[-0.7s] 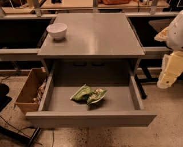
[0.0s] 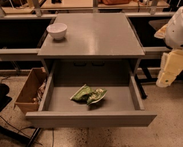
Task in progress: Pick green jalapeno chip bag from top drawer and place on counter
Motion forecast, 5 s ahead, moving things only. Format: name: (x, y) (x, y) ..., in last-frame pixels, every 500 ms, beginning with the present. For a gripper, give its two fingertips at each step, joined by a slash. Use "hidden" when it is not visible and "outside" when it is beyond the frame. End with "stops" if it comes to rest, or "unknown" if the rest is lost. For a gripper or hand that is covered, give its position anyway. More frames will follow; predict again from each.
green jalapeno chip bag: (89, 95) (89, 95) (89, 95) (89, 95) (89, 95) (89, 95) (89, 95) (88, 95) (88, 93) (88, 88) (88, 73)
robot gripper: (161, 85)/(155, 36) (144, 96)/(140, 53) (134, 101)/(130, 62) (124, 103)/(121, 66) (112, 102)/(110, 67) (104, 103)/(103, 72) (96, 104)/(96, 76) (92, 104)/(90, 85) (91, 98)/(90, 89) (90, 91)/(90, 86) (91, 75)/(90, 70)

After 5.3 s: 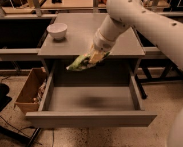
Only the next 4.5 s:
green jalapeno chip bag: (88, 61) (93, 51) (102, 33) (112, 17) (113, 15) (106, 25) (106, 25) (106, 29) (108, 39) (108, 39)
robot gripper: (91, 63)/(91, 57) (96, 51)/(95, 46) (104, 34)/(104, 28) (113, 19)/(112, 14) (113, 18)/(113, 14) (107, 27)/(106, 23) (106, 28)/(106, 23) (105, 30)/(107, 21) (104, 36)/(111, 14) (103, 37)/(112, 10)

